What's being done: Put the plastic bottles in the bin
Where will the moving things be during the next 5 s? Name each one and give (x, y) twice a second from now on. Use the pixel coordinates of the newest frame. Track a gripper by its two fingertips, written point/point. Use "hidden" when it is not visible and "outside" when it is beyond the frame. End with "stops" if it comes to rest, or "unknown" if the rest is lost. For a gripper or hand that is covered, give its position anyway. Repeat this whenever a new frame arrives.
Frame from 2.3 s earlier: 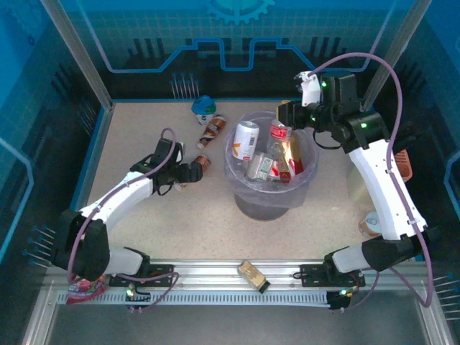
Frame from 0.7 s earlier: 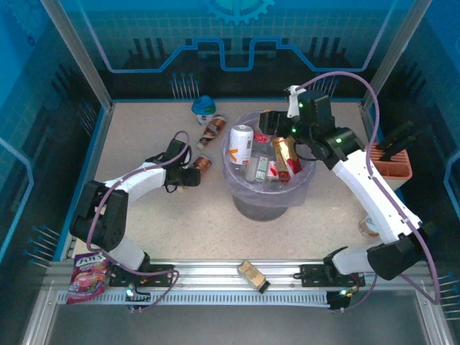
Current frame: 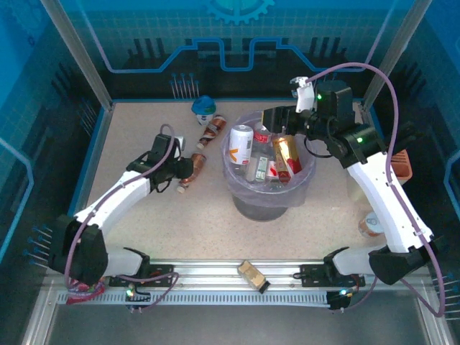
copper-brown coffee bottle: (192, 171) (191, 170) (190, 169) (195, 149) (200, 133) (203, 132) (213, 121) (247, 108) (274, 120) (274, 145) (274, 165)
left gripper: (192, 170)/(176, 166) (200, 174)/(183, 171) (194, 181)/(182, 178) (200, 166)/(189, 162) (206, 154)/(195, 149) (209, 153)/(198, 148) (209, 152)/(191, 146) (208, 150)/(188, 145) (209, 149)/(194, 147) (209, 155)/(193, 152) (210, 158)/(193, 156)
right gripper: (262, 119)/(282, 123) (265, 119)/(285, 124) (271, 118)/(291, 124) (235, 115)/(255, 119) (204, 114)/(225, 116) (197, 118)/(215, 120) (206, 108)/(224, 111) (240, 96)/(257, 100) (266, 110)/(283, 113) (263, 134)/(280, 134) (262, 151)/(279, 150)

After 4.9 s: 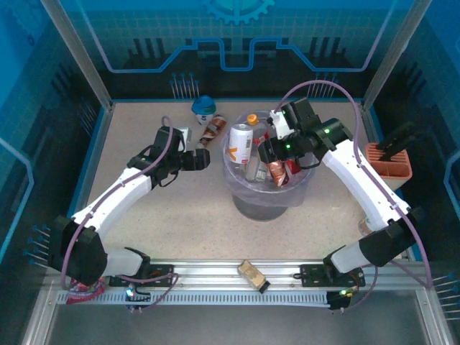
brown Nescafe bottle with white swirl: (212, 131) (212, 131) (212, 131) (213, 131) (213, 132) (207, 126) (196, 118) (193, 114) (216, 126) (224, 123) (242, 132)
left gripper: (209, 159)/(193, 156) (213, 157)/(197, 154) (216, 154)/(200, 150) (218, 149)/(201, 142) (216, 145)/(202, 138) (209, 142)/(197, 136) (200, 138)/(189, 135) (197, 138)/(186, 136) (219, 148)/(209, 144) (229, 146)/(209, 140) (228, 146)/(205, 142)
right gripper: (261, 154)/(277, 152) (265, 142)/(285, 143) (272, 135)/(292, 138) (280, 134)/(300, 139) (286, 134)/(305, 140) (277, 127)/(296, 133) (259, 115)/(282, 121) (241, 106)/(264, 111) (214, 107)/(236, 110) (214, 102)/(234, 105) (231, 111)/(251, 114)

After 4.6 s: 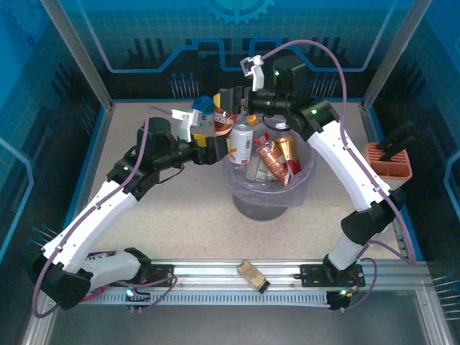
copper-brown coffee bottle: (273, 163) (274, 163) (275, 163) (276, 164) (276, 165) (275, 165) (278, 164) (301, 166) (309, 169) stops
brown Nescafe bottle with white swirl: (224, 121) (246, 135) (263, 150) (260, 166) (262, 172) (263, 176) (268, 175) (286, 176) (293, 177) stops
clear bottle with red label and yellow cap: (261, 139) (261, 139) (261, 140) (261, 140) (261, 140) (261, 140) (268, 140) (300, 141) (310, 143) stops
grey bin with purple liner: (268, 165) (268, 165) (268, 165) (268, 166) (268, 164) (268, 164) (274, 165) (297, 167) (305, 169) stops
left gripper: (231, 145)/(208, 139) (227, 146)/(205, 143) (224, 150)/(203, 149) (228, 157)/(207, 156) (230, 157)/(209, 157) (233, 157)/(211, 157) (244, 155)/(224, 155) (273, 151)/(253, 148) (257, 135)/(237, 131) (242, 136)/(223, 131) (247, 155)/(230, 149)
right gripper: (215, 101)/(234, 104) (235, 114)/(255, 117) (249, 132)/(270, 133) (244, 155)/(262, 153) (244, 160)/(261, 157) (250, 159)/(269, 156) (273, 135)/(293, 135) (310, 118)/(330, 124) (322, 112)/(342, 121) (330, 127)/(348, 135) (341, 154)/(354, 161)

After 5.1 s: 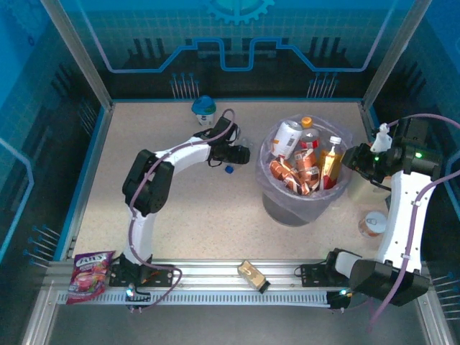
copper-brown coffee bottle: (307, 169) (300, 165) (288, 159) (248, 152) (219, 149) (213, 149) (213, 149) (211, 150) stops
brown Nescafe bottle with white swirl: (290, 178) (282, 174) (272, 169) (237, 166) (213, 166) (208, 165) stops
water bottle with blue cap and label: (239, 155) (231, 151) (217, 143) (170, 123) (150, 111) (187, 115) (217, 131) (225, 144) (231, 155) stops
clear bottle with red label and yellow cap: (308, 143) (299, 139) (286, 135) (240, 131) (204, 132) (198, 132) stops
grey bin with purple liner: (303, 169) (295, 165) (284, 161) (244, 157) (215, 155) (209, 155) stops
left gripper: (248, 157)/(231, 151) (237, 156)/(223, 151) (220, 152)/(209, 148) (176, 138)/(162, 134) (157, 129)/(141, 126) (192, 130)/(177, 126) (221, 137)/(207, 132) (231, 142)/(216, 138) (239, 145)/(223, 140) (215, 136)/(196, 132) (169, 147)/(140, 148)
right gripper: (343, 157)/(355, 165) (336, 153)/(348, 159) (325, 147)/(336, 152) (280, 130)/(290, 135) (239, 112)/(257, 119) (260, 105)/(283, 117) (285, 109)/(308, 123) (289, 113)/(312, 127) (292, 116)/(315, 131) (292, 121)/(314, 133) (290, 143)/(313, 148)

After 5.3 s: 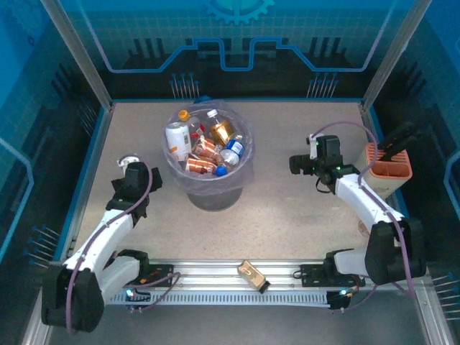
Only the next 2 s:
left gripper: (160, 177)/(117, 182) (168, 172)/(128, 178) (170, 171)/(134, 169) stops
right gripper: (290, 165)/(313, 167) (291, 168)/(316, 171) (294, 167)/(323, 171) stops

